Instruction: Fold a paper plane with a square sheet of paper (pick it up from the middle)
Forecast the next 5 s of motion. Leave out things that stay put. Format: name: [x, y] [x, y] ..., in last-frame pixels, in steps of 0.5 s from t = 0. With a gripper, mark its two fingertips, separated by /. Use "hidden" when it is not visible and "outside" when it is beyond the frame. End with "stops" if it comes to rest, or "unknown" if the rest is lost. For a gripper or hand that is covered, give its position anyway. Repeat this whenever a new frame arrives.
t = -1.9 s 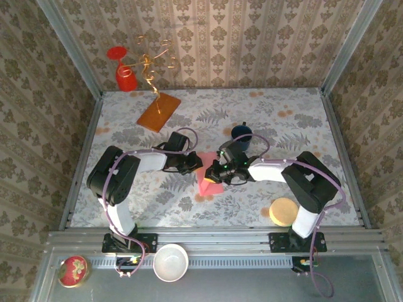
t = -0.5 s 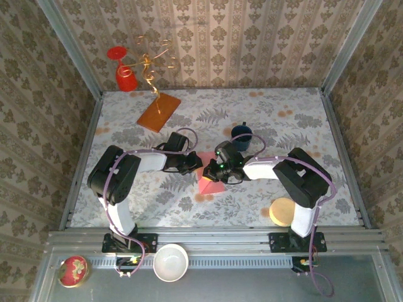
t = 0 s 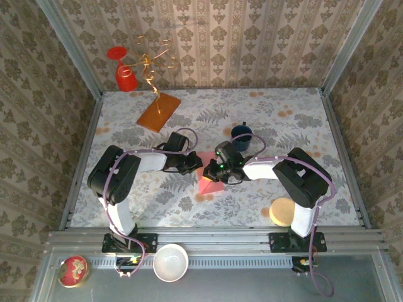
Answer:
robot's left gripper: [201, 167]/[202, 166] [201, 167]/[202, 166] [201, 167]/[202, 166] [199, 166]/[201, 165] [185, 157]/[189, 154] [195, 166]/[196, 165] [201, 174]/[201, 174] [199, 177]/[199, 177] [198, 177]/[198, 177] [198, 177]/[198, 176] [204, 172]/[204, 172]

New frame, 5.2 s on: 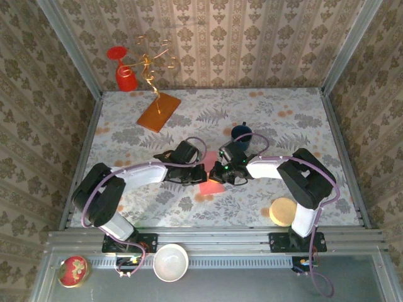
robot's left gripper: [206, 180]/[206, 180] [209, 187]/[209, 187] [206, 190]/[206, 190] [206, 191]/[206, 191] [200, 196]/[201, 196] [205, 183]/[206, 183] [205, 189]/[205, 189] [196, 197]/[196, 197] [202, 190]/[202, 190] stops

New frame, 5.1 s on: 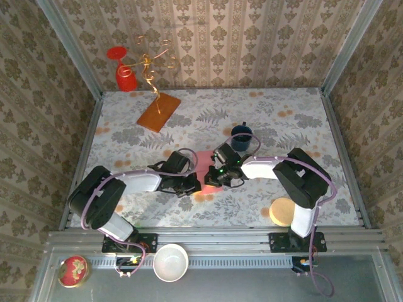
robot's left gripper: [201, 190]/[201, 190] [201, 190]/[201, 190] [201, 191]/[201, 191] [200, 192]/[200, 192] [198, 184]/[199, 184] [199, 179]/[201, 178] [196, 181]/[198, 180] [197, 180]/[198, 179] [197, 180]/[198, 179] [196, 180]/[198, 179] [186, 172]/[192, 167]
robot's right gripper: [206, 183]/[207, 183] [206, 183]/[207, 183] [214, 174]/[214, 174] [220, 166]/[221, 166] [217, 163]/[220, 164] [215, 174]/[220, 177] [213, 175]/[218, 177] [213, 175]/[216, 177] [210, 173]/[213, 175] [208, 176]/[210, 177] [208, 167]/[208, 167]

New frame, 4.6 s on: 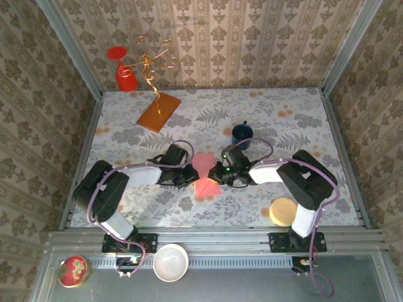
pink sheet of paper: [206, 175] [206, 165] [203, 154] [201, 147] [202, 147] [203, 146] [201, 151] hidden [188, 166] stops
robot's left gripper: [196, 180]/[198, 179] [186, 169]/[193, 162] [191, 161]/[201, 152] [196, 157]/[202, 152] [197, 156]/[200, 153] [198, 155]/[199, 154] [195, 157]/[196, 157] [183, 159]/[184, 159] [188, 169]/[191, 170] [192, 167]/[204, 166] [156, 172]/[173, 163]
robot's right gripper: [209, 176]/[210, 177] [208, 160]/[208, 161] [205, 147]/[205, 147] [206, 142]/[206, 143] [207, 144]/[207, 144] [209, 145]/[210, 146] [223, 144]/[229, 149] [234, 147]/[242, 151] [241, 147]/[249, 152] [237, 150]/[245, 155] [196, 165]/[203, 166]

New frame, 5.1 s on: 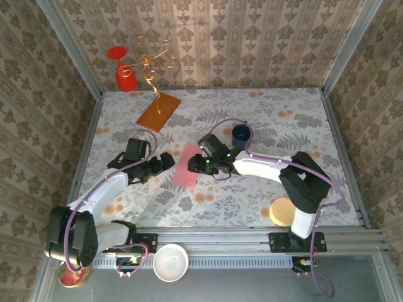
pink sheet of paper: [188, 166] [188, 166] [199, 171] [203, 172] stops
robot's left gripper: [154, 173]/[172, 163] [155, 175]/[172, 165] [164, 175]/[181, 166] [181, 181]/[195, 174] [187, 183]/[196, 179] [189, 186]/[196, 183] [190, 188]/[197, 185] [193, 182]/[198, 179] [193, 177]/[197, 175] [194, 175]/[196, 174] [195, 174]/[195, 174]
robot's right gripper: [191, 166]/[199, 167] [189, 172]/[196, 172] [202, 178]/[208, 177] [205, 172]/[211, 173] [209, 175]/[215, 176] [210, 175]/[215, 176] [210, 175]/[215, 176] [210, 174]/[215, 176] [210, 175]/[215, 176] [210, 174]/[215, 176] [209, 166]/[218, 167]

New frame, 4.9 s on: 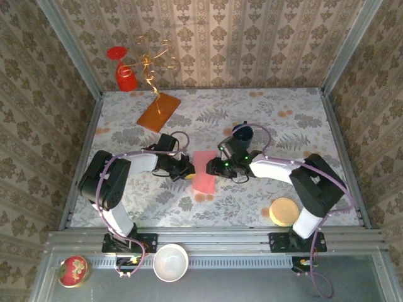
pink sheet of paper: [204, 172] [202, 167] [201, 164] [201, 163] [200, 162] [199, 163] [198, 168] [198, 172] [200, 176] stops
robot's left gripper: [196, 174]/[196, 174] [195, 167]/[195, 167] [194, 165]/[195, 165] [194, 165]/[195, 165] [194, 165]/[195, 165] [194, 165]/[194, 165] [181, 164]/[184, 160] [197, 163]/[200, 162] [198, 167]/[199, 167] stops
robot's right gripper: [209, 169]/[218, 171] [204, 178]/[215, 171] [197, 190]/[204, 178] [198, 183]/[203, 173] [197, 177]/[200, 172] [199, 175]/[199, 174] [200, 180]/[201, 179] [200, 187]/[201, 187] [203, 181]/[203, 181] [205, 179]/[206, 179] [208, 180]/[208, 180]

